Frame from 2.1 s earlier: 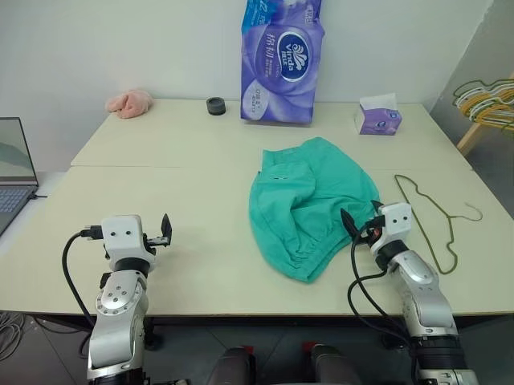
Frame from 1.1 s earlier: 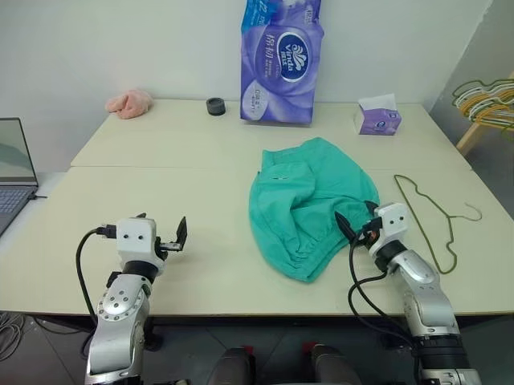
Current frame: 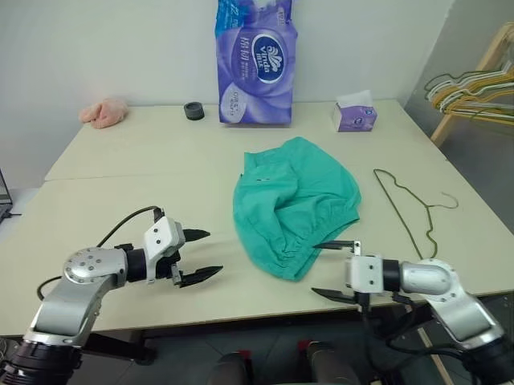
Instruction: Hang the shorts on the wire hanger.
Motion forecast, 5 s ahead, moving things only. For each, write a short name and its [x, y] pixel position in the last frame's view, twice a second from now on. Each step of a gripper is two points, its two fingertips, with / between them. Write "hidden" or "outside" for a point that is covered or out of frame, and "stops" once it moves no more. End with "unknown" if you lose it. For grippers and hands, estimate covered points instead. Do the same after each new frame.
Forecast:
teal green shorts: [293, 205] [293, 205] [298, 204] [319, 210] [318, 208] [316, 208] [315, 207] [311, 207] [308, 208] [296, 216] [289, 225]
olive green wire hanger: [415, 210] [415, 210] [417, 211] [412, 208] [409, 207] [407, 205] [406, 203] [403, 202] stops
left gripper: [210, 233]/[223, 266] [210, 229]/[221, 261] [211, 219]/[225, 249] [222, 209]/[237, 238] [223, 211]/[239, 238] [218, 215]/[234, 243] [213, 220]/[229, 247] [211, 220]/[227, 247] [208, 220]/[225, 248] [209, 221]/[224, 250] [200, 230]/[212, 261]
right gripper: [311, 289]/[312, 246] [288, 278]/[289, 248] [303, 264]/[303, 256] [366, 279]/[364, 269] [377, 278]/[372, 252] [336, 237]/[346, 215] [296, 196]/[320, 178] [293, 205]/[310, 188] [304, 201]/[312, 191] [275, 228]/[274, 213] [271, 227]/[274, 198]

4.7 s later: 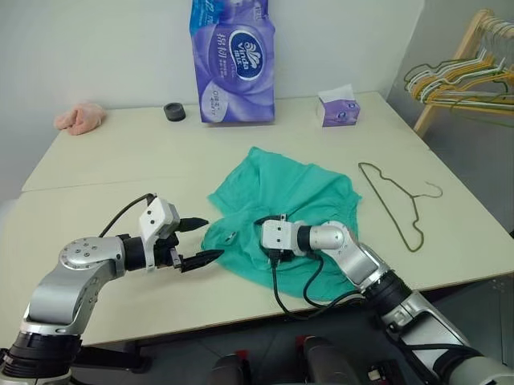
teal green shorts: [289, 225] [289, 225] [294, 225] [297, 225] [296, 224] [288, 233] [280, 243] [273, 253] [274, 262] stops
olive green wire hanger: [399, 201] [400, 202] [405, 205] [410, 207] [410, 207] [408, 206] stops
left gripper: [209, 222]/[224, 251] [194, 236]/[203, 268] [213, 237]/[216, 261] [227, 241]/[226, 254] [226, 245]/[226, 249] [213, 274]/[213, 280] [200, 303]/[200, 310] [190, 334]/[189, 341] [201, 333]/[196, 360] [226, 252]/[230, 288] [245, 192]/[257, 225]
right gripper: [259, 246]/[254, 223] [279, 213]/[288, 182] [308, 255]/[311, 219] [340, 293]/[337, 255] [353, 286]/[345, 257] [349, 288]/[344, 268] [346, 289]/[344, 278] [345, 290]/[344, 287] [355, 300]/[343, 273] [365, 232]/[373, 203] [386, 195]/[412, 183]

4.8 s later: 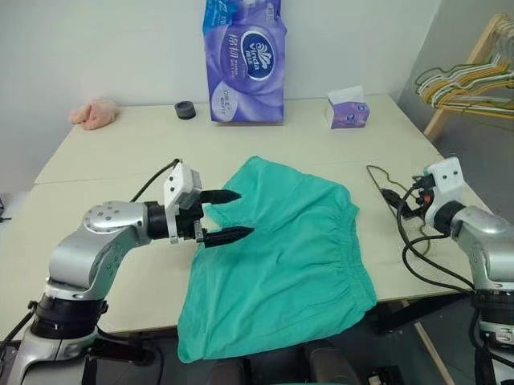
olive green wire hanger: [407, 206] [401, 207] [396, 202] [396, 176] [313, 172] [277, 179] [266, 179] [263, 185] [265, 193] [273, 203] [275, 210]
left gripper: [242, 196]/[255, 229] [249, 185]/[260, 221] [250, 174]/[262, 210] [226, 159]/[244, 188] [215, 166]/[233, 184] [224, 203]/[235, 224] [232, 218]/[236, 231] [231, 228]/[233, 232] [227, 228]/[228, 231] [231, 231]/[232, 235] [231, 231]/[233, 236]
right gripper: [381, 190]/[412, 177] [393, 201]/[413, 192] [403, 204]/[413, 198] [405, 173]/[407, 169] [327, 161]/[328, 158] [292, 167]/[292, 164] [282, 168]/[282, 164] [289, 179]/[291, 167] [325, 213]/[330, 174] [313, 237]/[313, 206] [309, 233]/[309, 222]

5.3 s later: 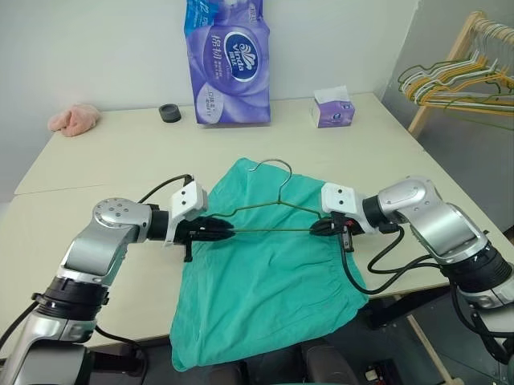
teal green shorts: [268, 267] [268, 267] [268, 267] [268, 267] [268, 267] [266, 266] [266, 266] [261, 265] [257, 265] [255, 265] [252, 264]
olive green wire hanger: [277, 211] [332, 224] [386, 237] [410, 248] [408, 246] [381, 240] [356, 227] [325, 215] [301, 209] [318, 217] [311, 205]
left gripper: [234, 226]/[235, 233] [231, 223]/[233, 235] [228, 220]/[231, 236] [226, 218]/[229, 237] [226, 217]/[229, 237] [224, 218]/[228, 237] [224, 219]/[228, 237] [220, 182]/[229, 209] [223, 162]/[234, 197] [252, 173]/[254, 211] [280, 168]/[279, 209]
right gripper: [309, 233]/[310, 228] [352, 257]/[353, 253] [395, 281]/[396, 277] [413, 297]/[414, 293] [406, 295]/[406, 292] [383, 288]/[384, 285] [353, 269]/[353, 265] [336, 251]/[337, 248] [327, 240]/[328, 236] [350, 249]/[352, 245] [342, 233]/[344, 229]

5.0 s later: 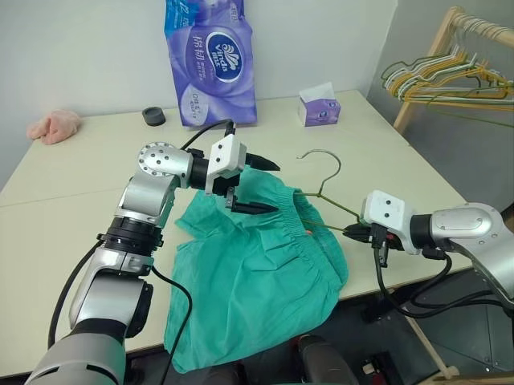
teal green shorts: [252, 264] [249, 266] [249, 267] [250, 269] [245, 267] [244, 265] [246, 262] [263, 254] [273, 254] [278, 254] [280, 250]
olive green wire hanger: [311, 205] [307, 198] [305, 199] [300, 201] [289, 189] [286, 183] [280, 169] [274, 166] [267, 190] [270, 201] [279, 203]
left gripper: [280, 168]/[279, 209] [251, 186]/[255, 229] [251, 213]/[254, 217] [247, 217]/[249, 221] [239, 210]/[240, 214] [237, 207]/[239, 211] [234, 198]/[236, 201] [228, 205]/[230, 208] [219, 218]/[220, 221] [218, 220]/[219, 223] [228, 223]/[229, 226]
right gripper: [342, 233]/[344, 229] [337, 226]/[338, 221] [342, 225]/[344, 218] [370, 237]/[371, 211] [343, 269]/[350, 236] [312, 286]/[329, 258] [312, 262]/[317, 254] [330, 235]/[331, 231] [338, 231]/[339, 228] [328, 220]/[330, 216] [314, 220]/[320, 199]

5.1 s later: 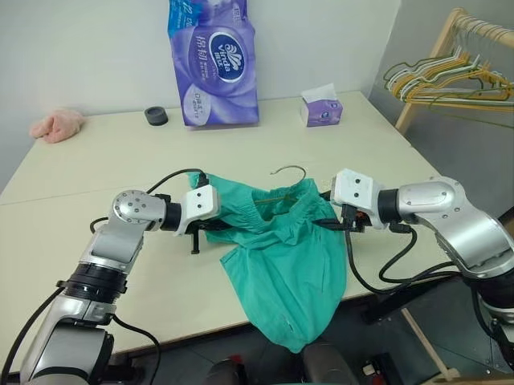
teal green shorts: [280, 249] [284, 253] [286, 255] [283, 255] [284, 256] [287, 255] [290, 254] [294, 253] [298, 252] [305, 252] [312, 251]
olive green wire hanger: [282, 203] [286, 207] [286, 209] [284, 209] [286, 213] [290, 217] [299, 214] [306, 216] [317, 212] [337, 205] [356, 199]
left gripper: [231, 224]/[233, 227] [235, 227]/[237, 230] [235, 227]/[237, 230] [234, 229]/[235, 232] [225, 210]/[235, 227] [219, 207]/[226, 231] [223, 202]/[219, 218] [220, 207]/[218, 212] [227, 201]/[229, 212] [237, 189]/[242, 212] [247, 177]/[255, 212]
right gripper: [312, 222]/[319, 195] [340, 225]/[345, 205] [325, 239]/[337, 210] [308, 230]/[319, 211] [310, 229]/[314, 221] [316, 230]/[319, 226] [325, 230]/[327, 226] [334, 235]/[336, 231] [343, 235]/[344, 231] [355, 234]/[357, 231] [368, 233]/[369, 230]

